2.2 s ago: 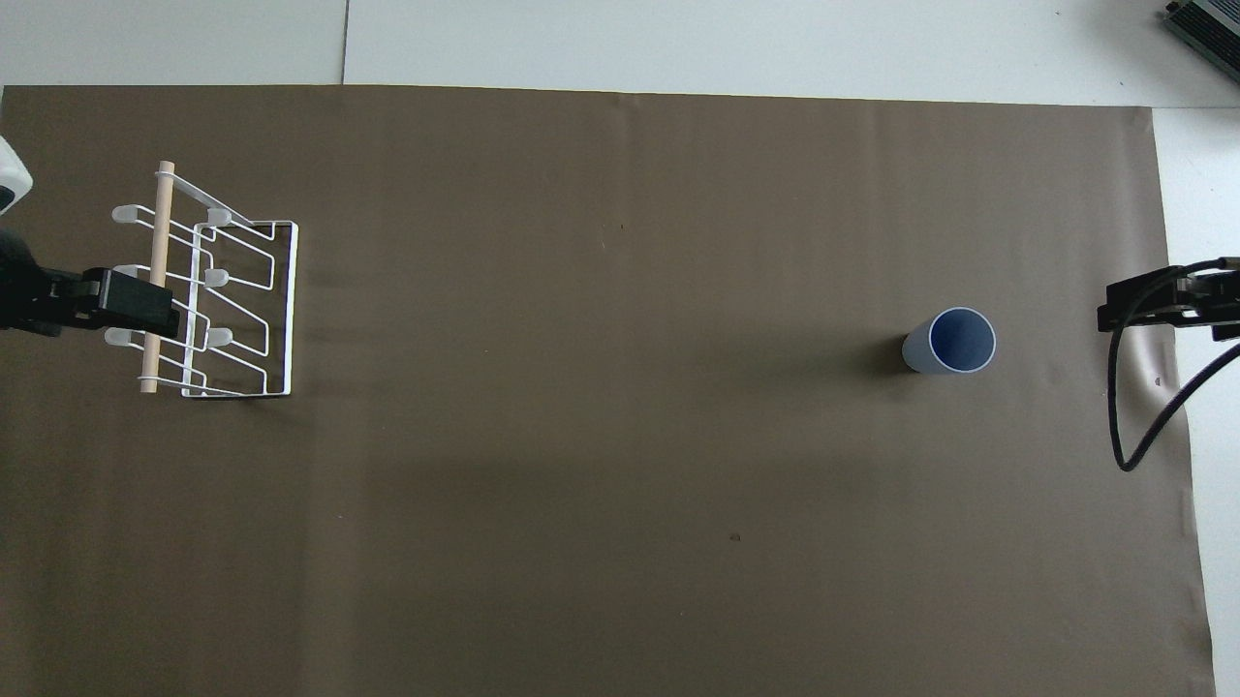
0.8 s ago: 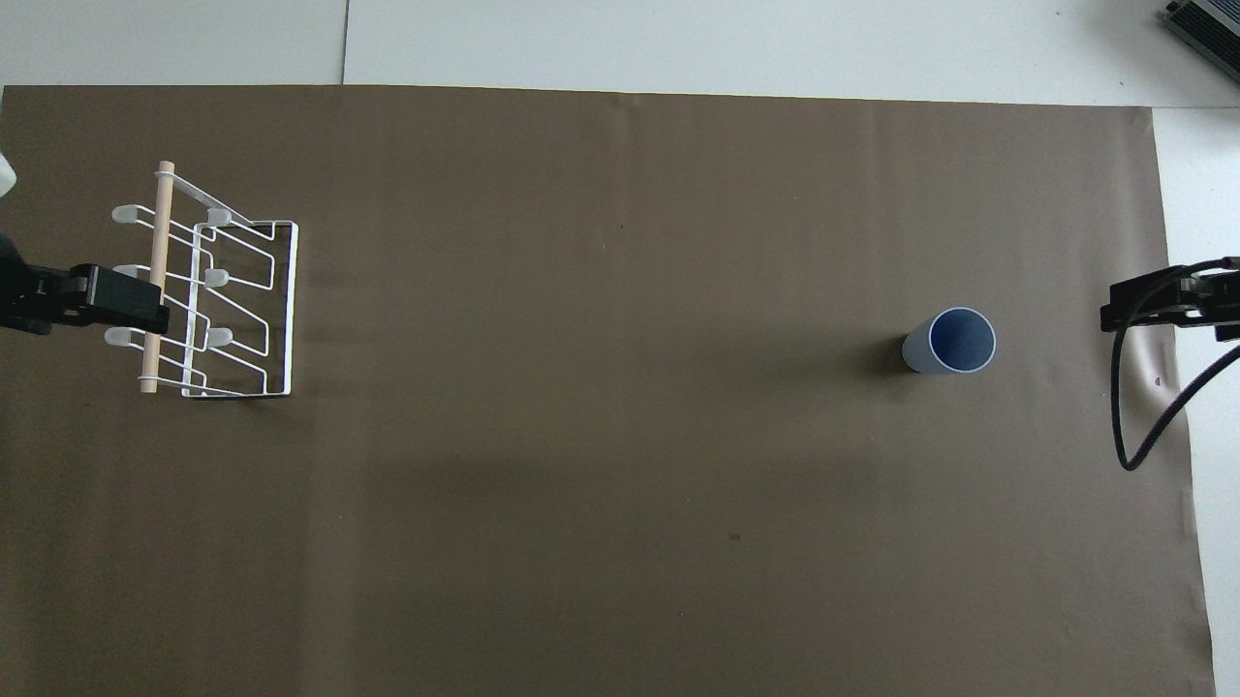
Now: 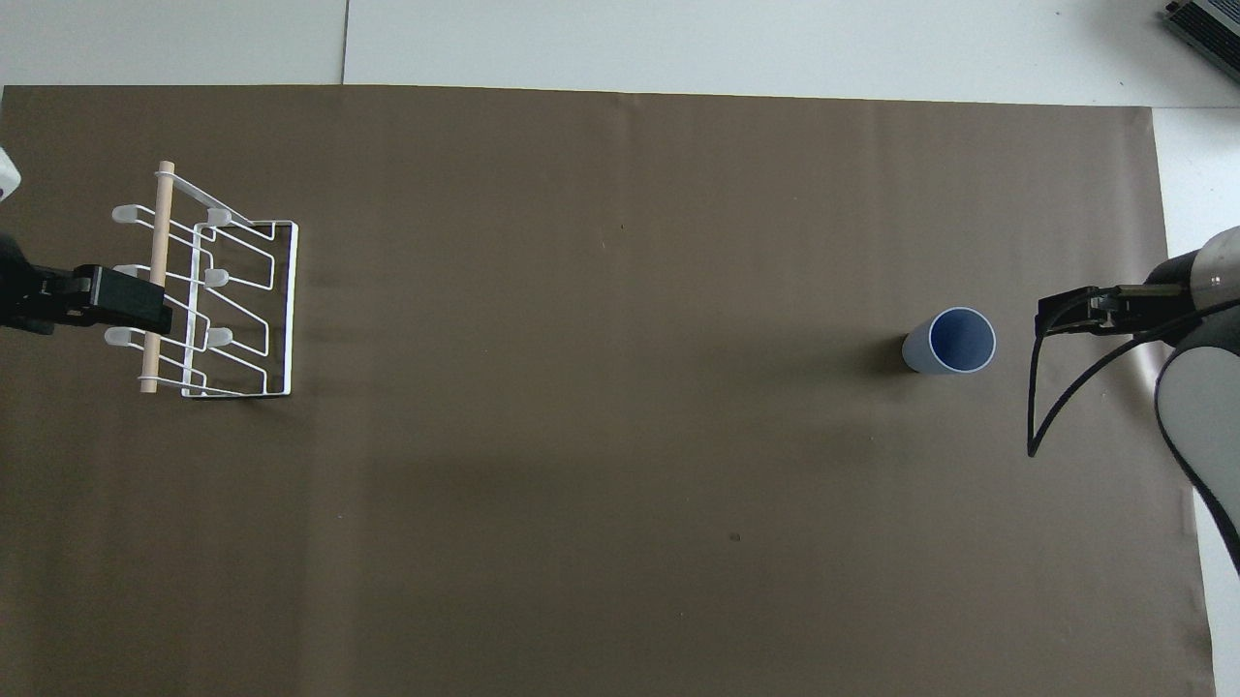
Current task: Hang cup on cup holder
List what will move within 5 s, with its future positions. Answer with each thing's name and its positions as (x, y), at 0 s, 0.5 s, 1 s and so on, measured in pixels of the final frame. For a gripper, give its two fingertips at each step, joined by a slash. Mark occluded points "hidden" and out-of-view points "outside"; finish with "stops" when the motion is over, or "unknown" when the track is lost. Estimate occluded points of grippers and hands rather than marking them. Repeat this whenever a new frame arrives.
blue cup: (949, 341) (949, 341) (949, 341) (949, 341) (947, 338) (928, 321) (877, 280) (813, 244) (758, 222) (664, 224) (608, 238)
robot's left gripper: (153, 318)/(40, 319) (153, 318)/(40, 319) (146, 317)/(33, 320) (146, 318)/(33, 320) (147, 318)/(34, 320) (148, 318)/(35, 320) (156, 322)/(44, 323) (154, 324)/(43, 326) (189, 301)/(85, 325) (304, 266)/(229, 338) (391, 202)/(358, 314)
robot's right gripper: (1119, 335)/(1030, 329) (1054, 329)/(978, 326) (1023, 331)/(952, 328) (1016, 335)/(951, 333) (976, 334)/(964, 333) (971, 316)/(968, 316) (917, 284)/(914, 284) (848, 254)/(846, 252) (770, 240)/(769, 238) (661, 255)/(661, 252) (640, 273)/(641, 270)

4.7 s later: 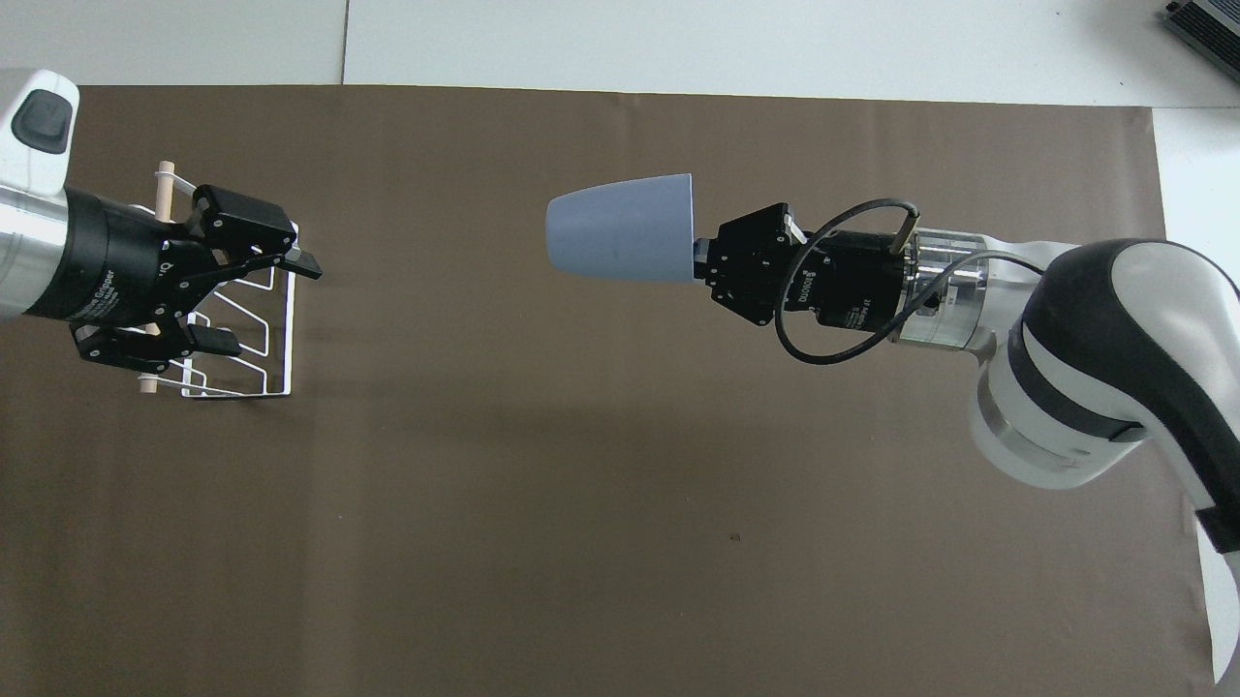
blue cup: (622, 228) (601, 244) (591, 249) (589, 250) (590, 252) stops
robot's left gripper: (339, 251)/(276, 337) (403, 177)/(392, 298) (456, 188)/(467, 304) (479, 190)/(495, 299) (535, 204)/(552, 315) (559, 202)/(578, 313) (564, 209)/(583, 317) (568, 211)/(587, 315) (567, 214)/(584, 306) stops
robot's right gripper: (655, 259)/(655, 256) (630, 278)/(631, 275) (618, 283)/(619, 279) (618, 283)/(619, 279) (620, 285)/(620, 282) (620, 288)/(621, 285) (620, 291)/(620, 287) (619, 291)/(619, 288) (617, 293)/(618, 289) (618, 293)/(618, 287) (625, 306)/(632, 256)

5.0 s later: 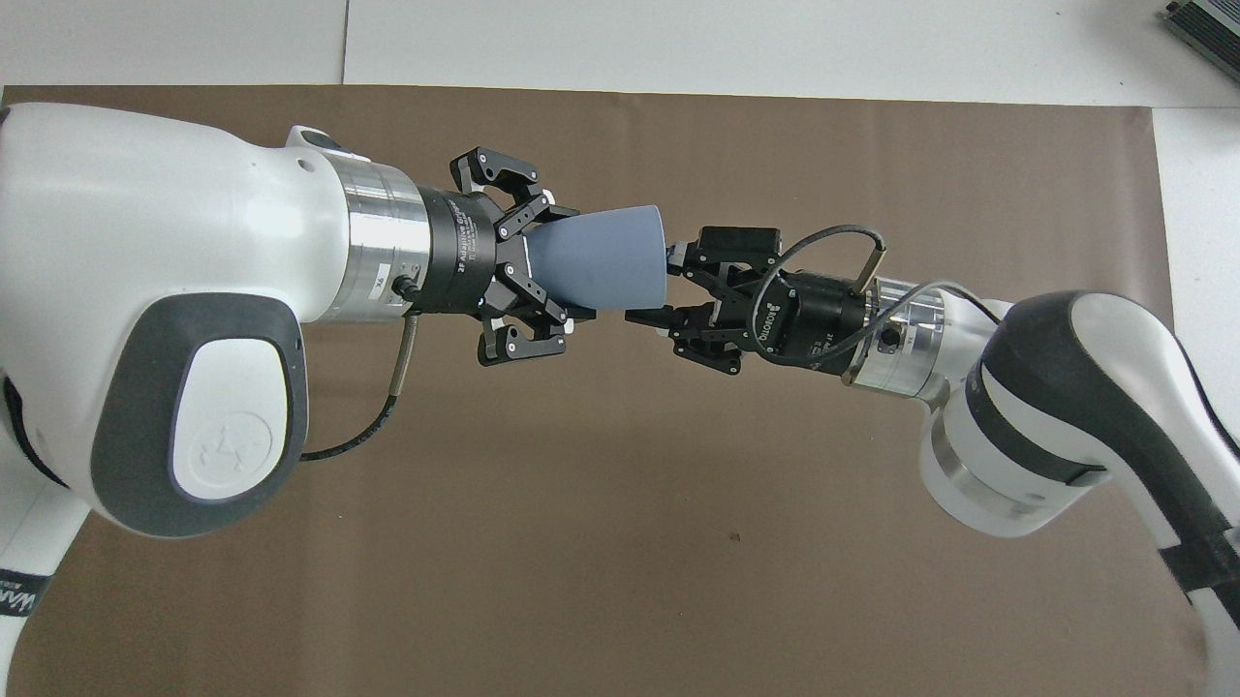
blue cup: (593, 259) (583, 257) (505, 238) (348, 223) (258, 221) (205, 180) (203, 180) (223, 212) (227, 223) (240, 233) (244, 236)
robot's left gripper: (563, 219)/(578, 306) (530, 211)/(542, 296) (441, 182)/(440, 266) (328, 170)/(308, 245) (246, 165)/(196, 218) (202, 139)/(136, 170) (197, 140)/(131, 165) (223, 178)/(159, 200) (222, 181)/(144, 208) (209, 182)/(125, 210) (225, 179)/(134, 204)
robot's right gripper: (625, 306)/(632, 256) (646, 306)/(651, 256) (728, 332)/(711, 281) (828, 332)/(771, 312) (948, 305)/(873, 305) (1017, 288)/(931, 284) (1125, 296)/(1029, 285) (1221, 317)/(1113, 302) (1212, 327)/(1105, 314) (1209, 333)/(1102, 319) (1222, 345)/(1115, 329)

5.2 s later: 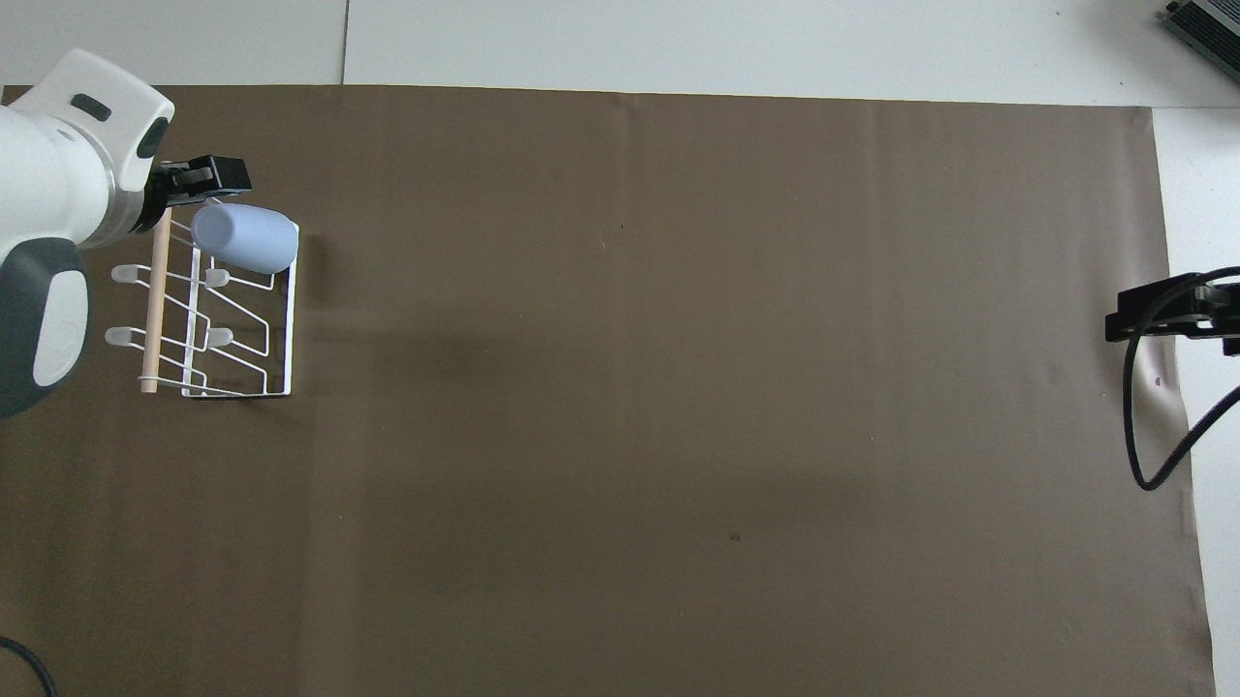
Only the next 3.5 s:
robot's left gripper: (219, 180)/(122, 199) (170, 200)/(57, 208) (146, 238)/(30, 238) (43, 302)/outside (58, 327)/outside (53, 342)/outside (58, 341)/outside (71, 339)/outside

